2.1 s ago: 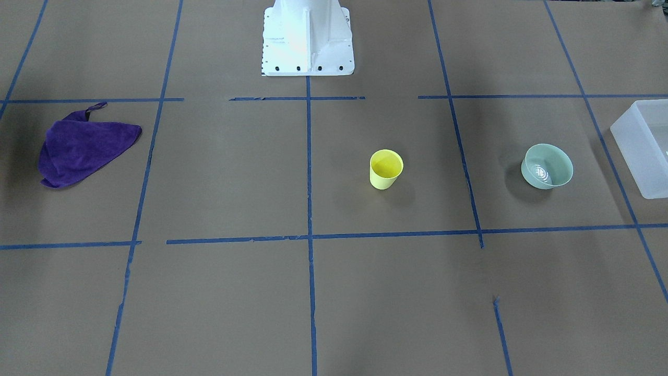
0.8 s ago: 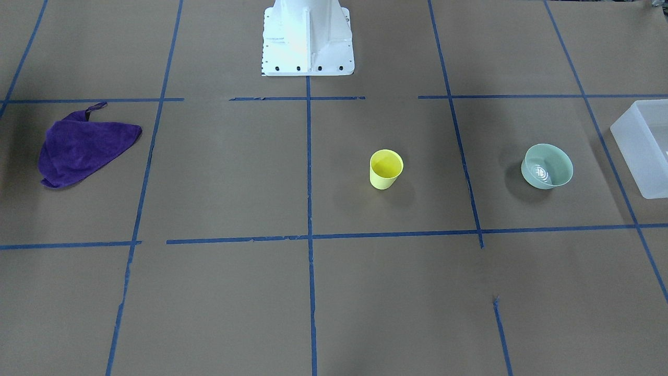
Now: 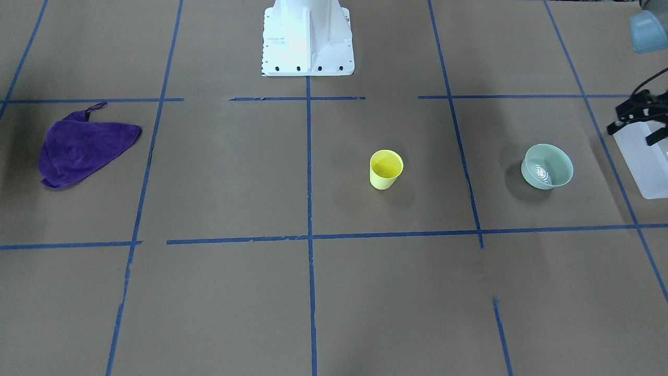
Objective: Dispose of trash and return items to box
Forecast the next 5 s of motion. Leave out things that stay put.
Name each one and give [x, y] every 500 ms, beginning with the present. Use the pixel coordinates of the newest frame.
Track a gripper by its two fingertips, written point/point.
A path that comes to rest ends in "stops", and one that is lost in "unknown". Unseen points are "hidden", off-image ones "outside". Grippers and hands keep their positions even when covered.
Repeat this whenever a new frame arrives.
yellow cup: [386, 169] [386, 169] [386, 169] [386, 169] [386, 169] [385, 163] [392, 155] [510, 147] hidden hidden hidden
robot's left gripper: [599, 140]/[566, 130] [480, 128]/[450, 126] [432, 145]/[399, 151] [420, 153]/[387, 159] [411, 160]/[383, 164] [394, 166]/[391, 166] [403, 159]/[402, 159] [519, 154]/[518, 154] [657, 137]/[656, 136] outside outside
robot's right gripper: outside outside outside outside outside outside outside outside [14, 178]/outside [62, 164]/[23, 181] [73, 160]/[34, 175]

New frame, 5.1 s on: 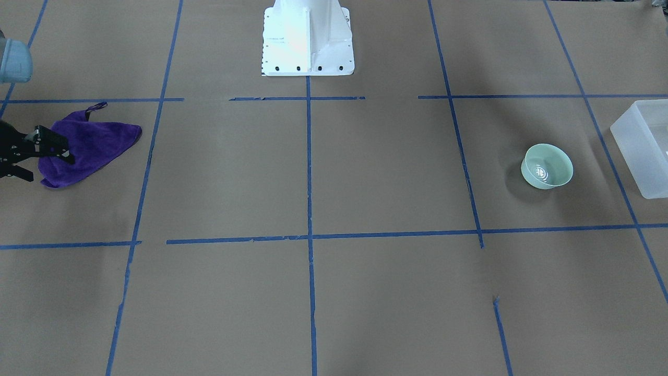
purple cloth: [85, 147] [85, 147] [85, 147] [85, 147] [83, 147] [52, 145] [21, 142] hidden hidden hidden hidden
robot's left gripper: outside outside outside outside/[667, 127] outside outside/[663, 125] [631, 144]/[603, 136] [606, 151]/[579, 144] [604, 155]/[576, 148] [592, 155]/[565, 149] [564, 165]/[539, 163]
robot's right gripper: [73, 158]/[35, 173] [75, 142]/[37, 152] [73, 125]/[35, 131] [77, 124]/[39, 128] [77, 126]/[44, 129] [65, 128]/[62, 128] outside outside outside outside outside

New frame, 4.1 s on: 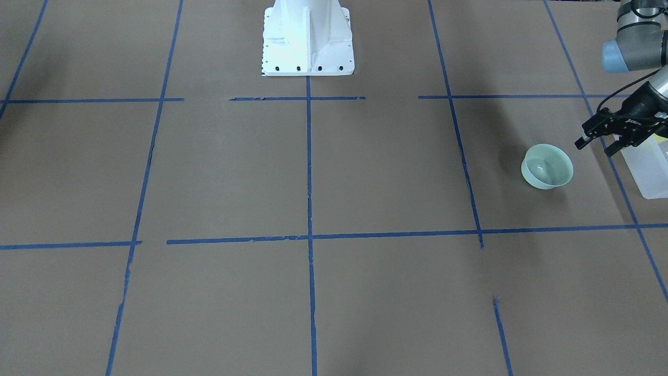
robot's left gripper: [604, 155]/[576, 148] [585, 156]/[558, 150] [566, 165]/[541, 164] [561, 168]/[554, 167] [561, 159]/[560, 159] [631, 142]/[630, 141] outside outside outside outside outside

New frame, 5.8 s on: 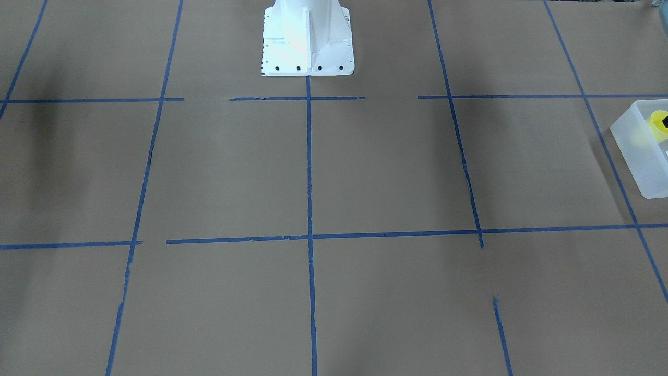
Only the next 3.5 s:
robot's left gripper: outside/[664, 124] outside/[648, 108] outside/[663, 107] outside/[659, 99] outside/[665, 93] outside/[634, 87] [660, 93]/[621, 83] [658, 91]/[620, 82]

